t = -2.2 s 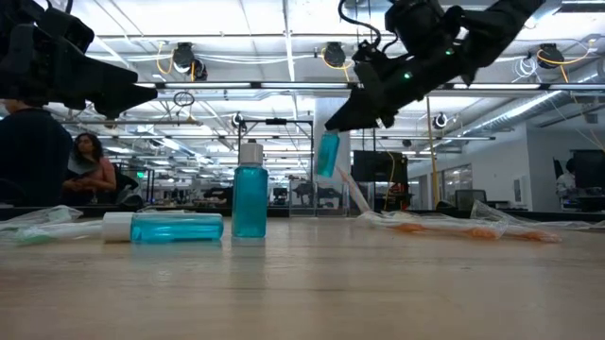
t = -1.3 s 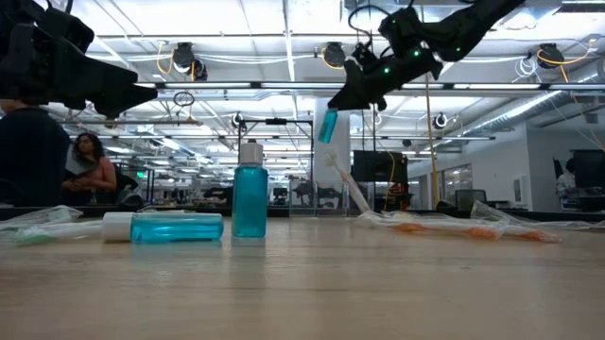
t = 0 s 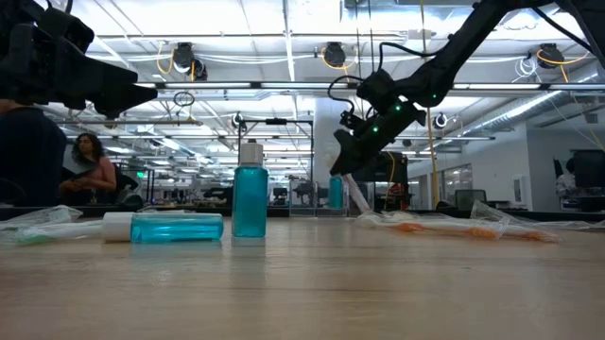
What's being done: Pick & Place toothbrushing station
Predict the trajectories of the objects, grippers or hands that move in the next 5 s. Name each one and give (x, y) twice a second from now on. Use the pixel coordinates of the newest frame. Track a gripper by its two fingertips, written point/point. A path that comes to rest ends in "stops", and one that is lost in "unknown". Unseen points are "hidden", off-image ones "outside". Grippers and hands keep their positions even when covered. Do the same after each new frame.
wrapped orange toothbrush: (475, 227) (475, 227) (475, 227) (475, 227) (475, 227) (474, 226) (468, 225) (462, 224) stops
robot's right gripper: (336, 172)/(340, 173) (337, 175)/(342, 176) (337, 173)/(342, 175) (340, 131)/(344, 134) (405, 153)/(408, 154) (411, 191)/(415, 194) (404, 208)/(407, 209) (405, 205)/(409, 204) (404, 197)/(409, 196) (407, 201)/(412, 200) (410, 219)/(415, 217)

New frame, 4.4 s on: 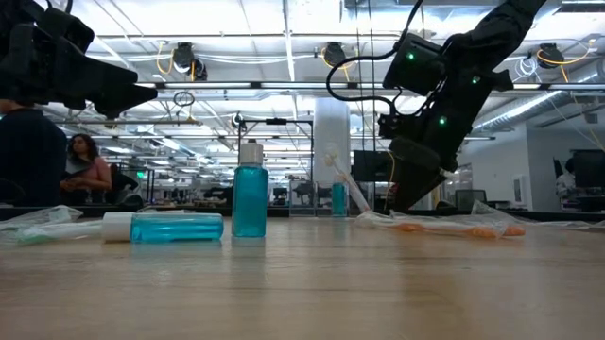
wrapped orange toothbrush: (458, 223) (459, 221) (460, 220) (451, 210) (405, 171) (358, 131) (358, 153) (359, 174) (360, 182) (359, 180) (356, 177)
robot's right gripper: (407, 201)/(412, 200) (411, 218)/(415, 215) (411, 218)/(413, 217) (386, 187)/(386, 187) (352, 117)/(352, 117) (345, 91)/(345, 91) (351, 117)/(351, 117) (348, 142)/(348, 142) (349, 151)/(349, 151) (347, 149)/(350, 150) (343, 120)/(351, 123)

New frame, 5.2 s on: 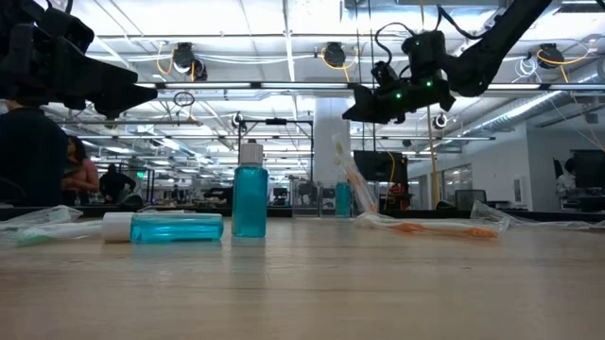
wrapped orange toothbrush: (428, 226) (428, 226) (428, 226) (428, 226) (428, 226) (428, 226) (428, 223) (428, 219) (428, 215) (401, 173) (375, 144)
robot's right gripper: (345, 118)/(352, 120) (361, 167)/(365, 170) (375, 182)/(379, 182) (375, 178)/(379, 177) (369, 152)/(371, 155) (383, 191)/(388, 189) (376, 225)/(384, 221) (385, 217)/(389, 215) (376, 207)/(377, 207) (351, 148)/(351, 148) (338, 117)/(339, 117)

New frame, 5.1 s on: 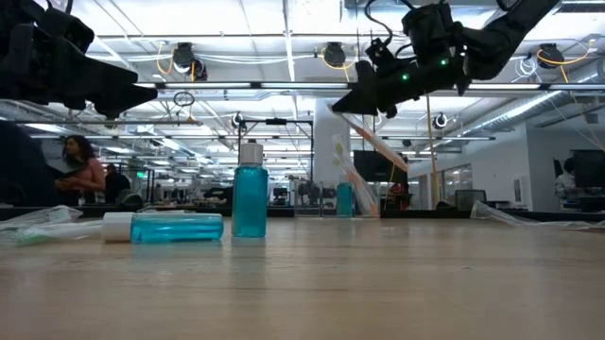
wrapped orange toothbrush: (371, 139) (360, 138) (364, 164) (365, 177) (365, 181) (366, 181) (365, 180) (364, 178) stops
robot's right gripper: (337, 109)/(338, 110) (344, 104)/(345, 104) (350, 125)/(351, 125) (349, 143)/(350, 144) (350, 151)/(351, 152) (351, 156)/(352, 157) (346, 152)/(353, 155) (348, 129)/(356, 133) (356, 152)/(364, 156) (355, 152)/(363, 155) (336, 122)/(341, 128)

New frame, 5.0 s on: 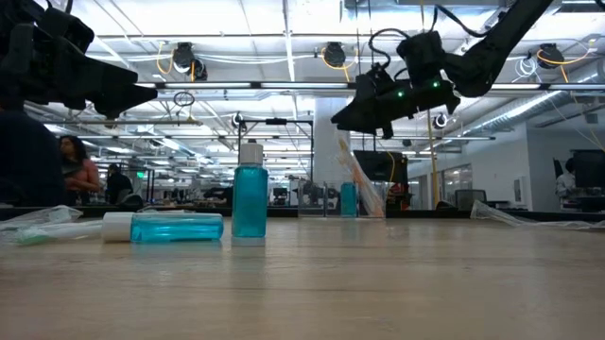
blue mouthwash bottle: (349, 195) (349, 195) (349, 195) (349, 195) (340, 195) (331, 195) stops
wrapped orange toothbrush: (361, 177) (361, 177) (361, 177) (361, 177) (353, 177) (343, 177) stops
wrapped orange toothbrush: (362, 177) (362, 177) (362, 177) (362, 177) (354, 177) (344, 177) stops
wrapped pale toothbrush: (360, 183) (360, 183) (360, 183) (360, 183) (352, 183) (342, 183) stops
clear acrylic organizer: (342, 199) (342, 199) (342, 199) (342, 199) (334, 199) (324, 199) stops
robot's left gripper: (158, 94)/(137, 79) (158, 94)/(137, 79) (158, 94)/(137, 79) (158, 94)/(137, 79) (158, 94)/(137, 79) (158, 94)/(137, 79) (158, 94)/(137, 79) (158, 81)/(138, 60) (168, 79)/(150, 46) (238, 73)/(199, 47) (264, 136)/(236, 133)
robot's right gripper: (336, 122)/(341, 128) (342, 142)/(347, 145) (353, 139)/(356, 143) (400, 187)/(406, 186) (381, 189)/(387, 189) (376, 183)/(382, 184) (391, 140)/(395, 143) (402, 92)/(397, 101) (403, 73)/(398, 82) (404, 67)/(399, 76) (404, 67)/(399, 76)

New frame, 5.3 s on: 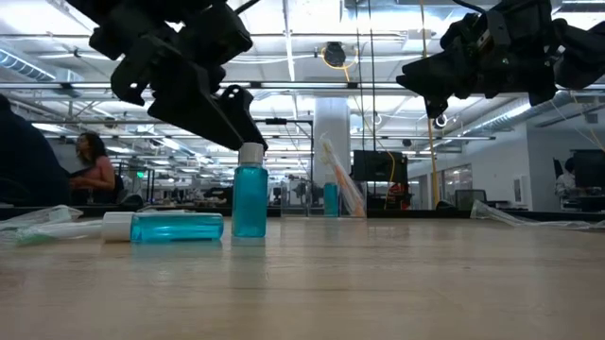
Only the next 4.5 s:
blue mouthwash bottle: (250, 192) (250, 192) (250, 190) (250, 188) (252, 184) (269, 155) (292, 115) (305, 107) (315, 148) (316, 167)
robot's left gripper: (266, 148)/(240, 144) (267, 153)/(245, 148) (264, 154)/(252, 152) (268, 167)/(258, 166) (267, 160)/(257, 159) (277, 148)/(274, 148) (302, 90)/(306, 89) (306, 94)/(311, 92) (316, 139)/(322, 138) (318, 155)/(324, 154)
robot's right gripper: (404, 67)/(399, 76) (404, 67)/(399, 76) (404, 67)/(399, 76) (404, 68)/(399, 77) (404, 68)/(399, 77) (404, 68)/(399, 77) (404, 66)/(399, 75) (403, 48)/(397, 57) stops

